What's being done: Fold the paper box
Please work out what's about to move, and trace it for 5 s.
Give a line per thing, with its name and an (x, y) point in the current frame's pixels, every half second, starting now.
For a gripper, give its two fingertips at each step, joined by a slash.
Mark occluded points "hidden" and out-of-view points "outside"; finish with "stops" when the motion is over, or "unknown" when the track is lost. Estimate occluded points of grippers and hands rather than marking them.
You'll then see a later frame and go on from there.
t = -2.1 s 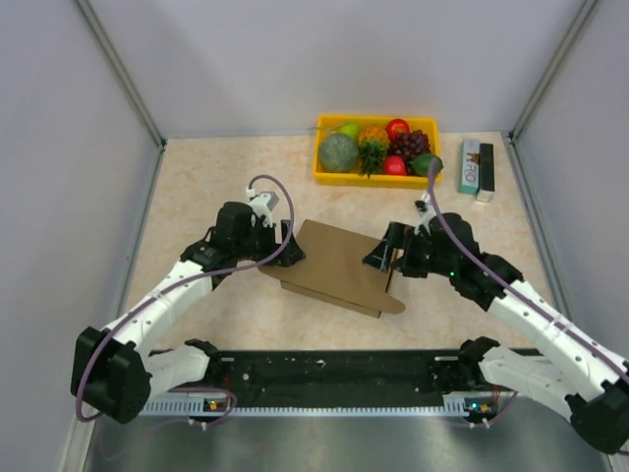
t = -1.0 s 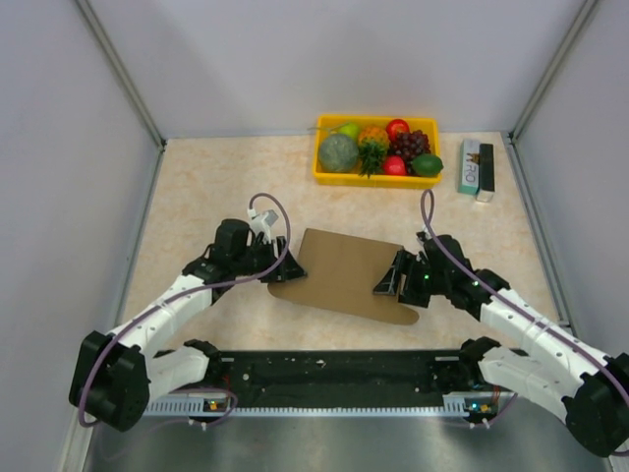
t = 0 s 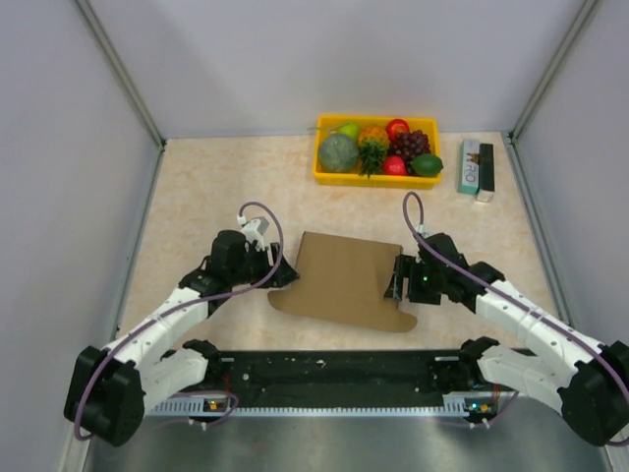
brown cardboard box: (345, 281) (345, 282) (345, 282) (345, 282) (345, 282) (345, 282) (344, 283) (344, 283) (340, 279) (338, 273) (337, 268)
robot's left gripper: (282, 275)/(298, 275) (291, 284)/(297, 284) (282, 278)/(297, 278) (284, 287)/(299, 286) (288, 254)/(308, 252) (298, 259)/(317, 259) (284, 252)/(308, 252) (284, 280)/(305, 280) (290, 290)/(307, 288) (274, 259)/(298, 260) (274, 279)/(294, 282)
robot's right gripper: (386, 295)/(409, 298) (388, 298)/(405, 302) (389, 296)/(404, 300) (394, 294)/(404, 296) (386, 265)/(403, 270) (375, 272)/(394, 274) (375, 261)/(402, 262) (376, 286)/(402, 284) (362, 289)/(388, 288) (368, 263)/(397, 260) (377, 284)/(402, 280)

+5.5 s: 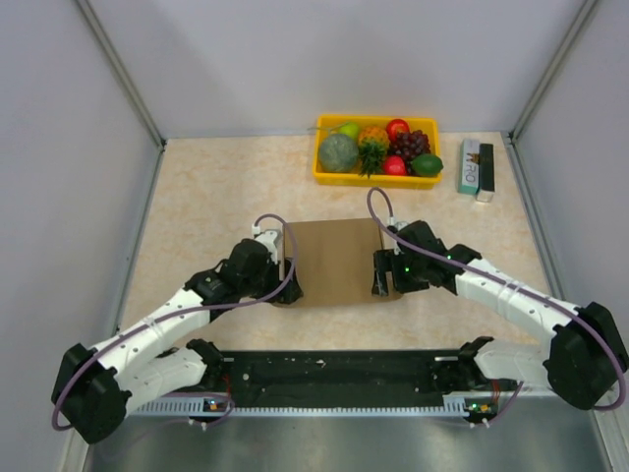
brown cardboard box: (337, 264) (338, 266) (339, 268) (342, 269) (344, 269) (344, 265) (347, 265) (346, 264) (347, 264) (348, 266) (350, 267)
robot's left gripper: (277, 290)/(301, 293) (285, 299)/(308, 300) (287, 301)/(308, 301) (290, 302)/(309, 302) (293, 301)/(311, 300) (294, 297)/(308, 296) (296, 298)/(314, 295) (280, 284)/(303, 285) (287, 299)/(308, 299) (300, 302)/(316, 300) (306, 305)/(320, 299)
robot's right gripper: (373, 292)/(399, 288) (366, 299)/(390, 295) (365, 299)/(389, 296) (369, 300)/(391, 297) (371, 302)/(394, 298) (373, 298)/(395, 293) (374, 295)/(401, 289) (377, 284)/(406, 278) (380, 288)/(401, 284) (382, 295)/(401, 291) (385, 294)/(404, 290)

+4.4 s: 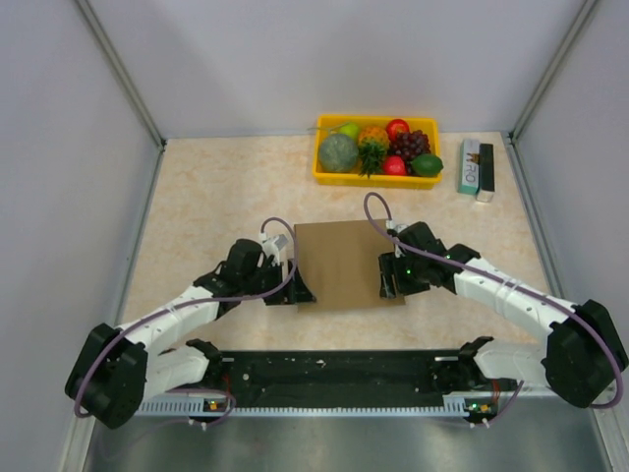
robot's left gripper: (298, 300)/(316, 299) (305, 305)/(319, 300) (307, 303)/(320, 297) (310, 301)/(322, 293) (295, 293)/(312, 292) (285, 290)/(305, 290) (285, 293)/(305, 293) (286, 292)/(306, 292) (275, 274)/(298, 271) (290, 285)/(308, 279) (293, 284)/(309, 279)
robot's right gripper: (381, 294)/(400, 290) (384, 294)/(404, 290) (385, 293)/(404, 290) (386, 294)/(405, 290) (378, 291)/(398, 287) (377, 288)/(400, 283) (381, 289)/(398, 286) (381, 289)/(398, 287) (385, 266)/(411, 267) (376, 276)/(398, 277) (374, 275)/(394, 276)

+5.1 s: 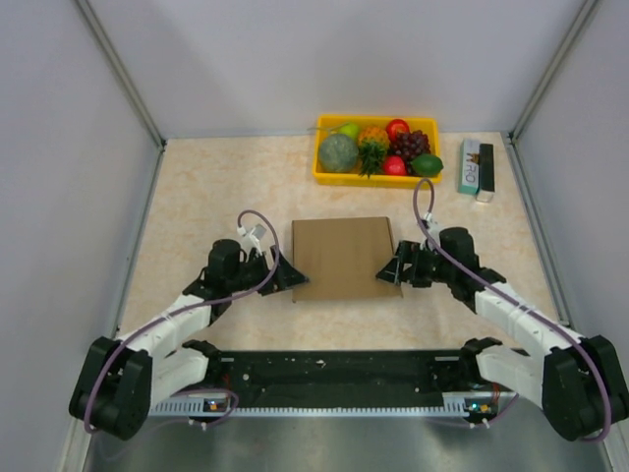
brown cardboard box: (345, 260) (342, 256) (327, 264) (324, 257) (321, 250) (318, 243) (312, 239) (305, 241) (303, 243) stops
robot's left gripper: (294, 283)/(309, 278) (289, 271)/(301, 267) (289, 277)/(298, 268) (291, 272)/(300, 260) (290, 259)/(299, 245) (288, 246)/(297, 230) (283, 234)/(292, 214) (275, 241)/(287, 223) (265, 247)/(280, 232) (226, 249)/(253, 244) (234, 220)/(254, 222)
robot's right gripper: (376, 275)/(395, 277) (378, 264)/(395, 273) (370, 253)/(381, 270) (367, 253)/(379, 276) (363, 242)/(374, 269) (358, 229)/(369, 259) (353, 214)/(365, 244) (352, 202)/(366, 231) (352, 203)/(366, 232) (363, 198)/(381, 219) (359, 207)/(378, 197)

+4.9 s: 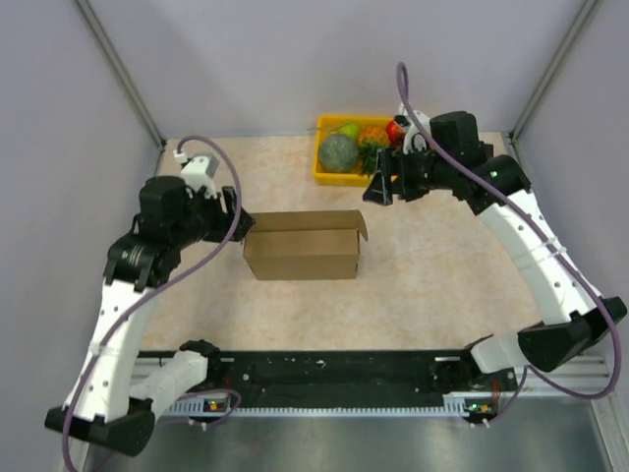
robot's left gripper: (231, 218)/(252, 220) (234, 220)/(250, 223) (233, 226)/(251, 228) (239, 228)/(250, 229) (242, 229)/(246, 229) (244, 229)/(245, 229) (244, 230)/(244, 230) (245, 230)/(245, 230) (245, 231)/(245, 231) (242, 243)/(245, 244) (235, 235)/(246, 236)
robot's right gripper: (365, 196)/(388, 189) (361, 225)/(372, 219) (362, 227)/(370, 223) (360, 228)/(366, 225) (359, 229)/(362, 228) (359, 231)/(359, 231) stops

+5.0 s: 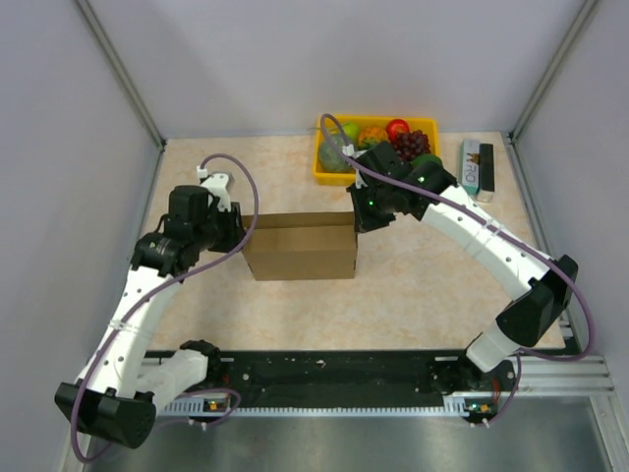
robot's right gripper: (356, 231)/(356, 231) (356, 231)/(356, 231) (355, 231)/(356, 231) (356, 231)/(356, 231) (355, 231)/(355, 231) (354, 231)/(354, 231) (357, 229)/(357, 229) (358, 229)/(358, 229) (357, 238)/(357, 238) (359, 239)/(360, 239) (354, 228)/(371, 221)

